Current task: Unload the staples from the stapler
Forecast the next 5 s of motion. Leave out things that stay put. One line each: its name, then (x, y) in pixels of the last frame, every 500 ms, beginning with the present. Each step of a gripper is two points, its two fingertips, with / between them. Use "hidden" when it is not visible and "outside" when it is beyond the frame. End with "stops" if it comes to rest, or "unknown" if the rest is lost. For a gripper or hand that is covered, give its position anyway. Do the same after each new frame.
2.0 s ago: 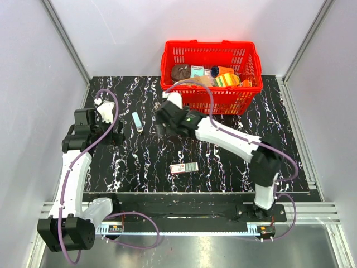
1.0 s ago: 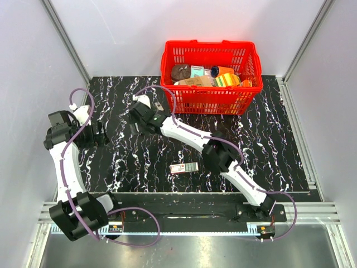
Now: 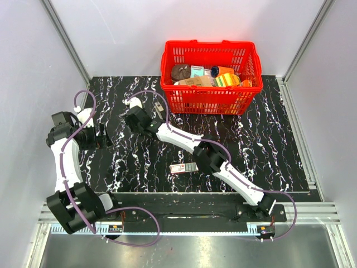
left gripper: (112, 145)/(112, 142) (113, 148)/(112, 145) (112, 149)/(112, 146) (112, 149)/(112, 146) (112, 150)/(112, 147) (114, 150)/(113, 147) (118, 150)/(118, 147) (129, 151)/(128, 148) (133, 149)/(131, 143) (134, 149)/(132, 144) (131, 147)/(130, 144)
right gripper: (133, 132)/(141, 130) (136, 134)/(142, 132) (145, 152)/(152, 149) (138, 171)/(144, 169) (136, 166)/(142, 165) (137, 163)/(143, 162) (136, 155)/(142, 154) (135, 141)/(138, 135) (133, 142)/(135, 137) stops

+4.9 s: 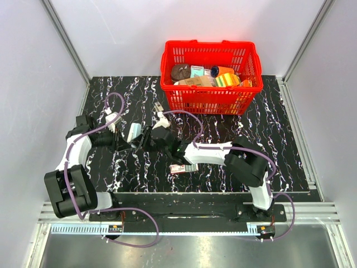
light blue stapler: (134, 134) (136, 135) (137, 136) (139, 140) (140, 142) (140, 141) (140, 141) (142, 144) (141, 147) (139, 147) (138, 146)
left gripper: (132, 147)/(130, 144) (131, 146)/(129, 143) (128, 143)/(127, 140) (130, 141)/(128, 137) (130, 141)/(129, 138) (134, 148)/(133, 143) (137, 150)/(136, 145) (133, 139)/(131, 136) (128, 134)/(127, 130) stops
right gripper: (133, 145)/(137, 139) (134, 145)/(138, 140) (137, 148)/(140, 143) (141, 153)/(143, 147) (142, 153)/(144, 147) (141, 153)/(143, 146) (140, 152)/(142, 145) (140, 153)/(145, 150) (140, 154)/(147, 153) (136, 155)/(146, 153) (141, 141)/(152, 138)

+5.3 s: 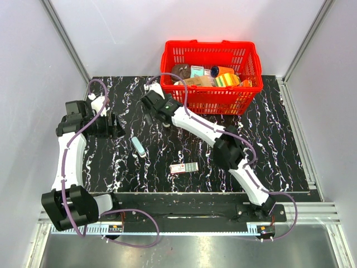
beige and black stapler: (162, 114) hidden hidden hidden (166, 141) stops
left gripper: (126, 135)/(124, 131) (125, 135)/(124, 131) (124, 135)/(123, 132) (123, 136)/(122, 132) (124, 138)/(123, 134) (126, 140)/(125, 137) (130, 143)/(130, 139) (141, 144)/(141, 139) (144, 143)/(144, 139) stops
right gripper: (149, 123)/(160, 120) (155, 123)/(164, 119) (159, 125)/(166, 122) (165, 136)/(171, 133) (166, 148)/(173, 145) stops

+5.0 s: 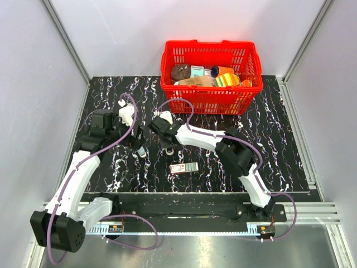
beige and black stapler: (168, 142) (171, 141) (167, 132) (167, 129) (166, 129) (166, 126) (167, 125) (169, 127) (174, 131) (178, 134) (184, 130)
left gripper: (145, 143)/(146, 139) (152, 146)/(152, 141) (166, 154)/(163, 144) (169, 150)/(166, 142) (168, 149)/(165, 140) (165, 146)/(162, 140) (161, 142)/(159, 138) (160, 140)/(158, 136) (164, 138)/(162, 134) (168, 138)/(167, 134) (172, 143)/(171, 138)
right gripper: (165, 148)/(172, 146) (168, 147)/(175, 145) (166, 139)/(171, 136) (166, 138)/(170, 133) (165, 138)/(169, 133) (163, 138)/(168, 133) (164, 140)/(169, 135) (169, 143)/(173, 138) (175, 149)/(178, 143) (178, 153)/(180, 147) (182, 147)/(186, 142)

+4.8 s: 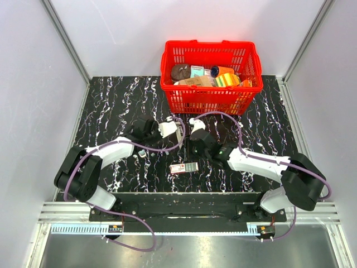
beige and black stapler: (178, 134) (189, 125) (199, 130) (198, 136) stops
left gripper: (169, 139)/(168, 135) (175, 148)/(174, 141) (168, 150)/(171, 143) (153, 153)/(157, 147) (142, 157)/(147, 151) (145, 154)/(151, 148) (151, 150)/(156, 146) (157, 160)/(163, 155) (164, 164)/(170, 158) (167, 158)/(172, 154) (166, 153)/(170, 150)
right gripper: (178, 154)/(181, 147) (187, 140)/(191, 136) (197, 141)/(202, 138) (195, 144)/(202, 142) (194, 146)/(204, 143) (198, 148)/(203, 138) (202, 154)/(206, 138) (203, 155)/(206, 142) (206, 155)/(205, 145) (209, 156)/(206, 146) (210, 157)/(208, 147)

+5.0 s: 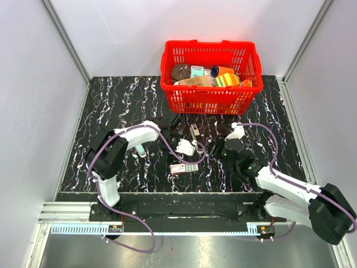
small staple strip: hidden (167, 150) hidden hidden hidden hidden hidden hidden (181, 123) stops
left gripper: (166, 153)/(170, 150) (166, 149)/(171, 148) (164, 152)/(170, 151) (164, 152)/(169, 151) (165, 151)/(169, 150) (166, 151)/(168, 150) (171, 146)/(173, 145) (181, 130)/(183, 127) (182, 122)/(183, 119) (180, 120)/(181, 117) (180, 119)/(181, 117)
right gripper: (210, 157)/(208, 147) (211, 157)/(208, 147) (211, 157)/(208, 147) (211, 156)/(208, 147) (211, 156)/(208, 146) (211, 156)/(208, 146) (212, 156)/(209, 146) (210, 148)/(203, 136) (190, 130)/(186, 126) (183, 129)/(180, 125) (180, 125)/(179, 122)

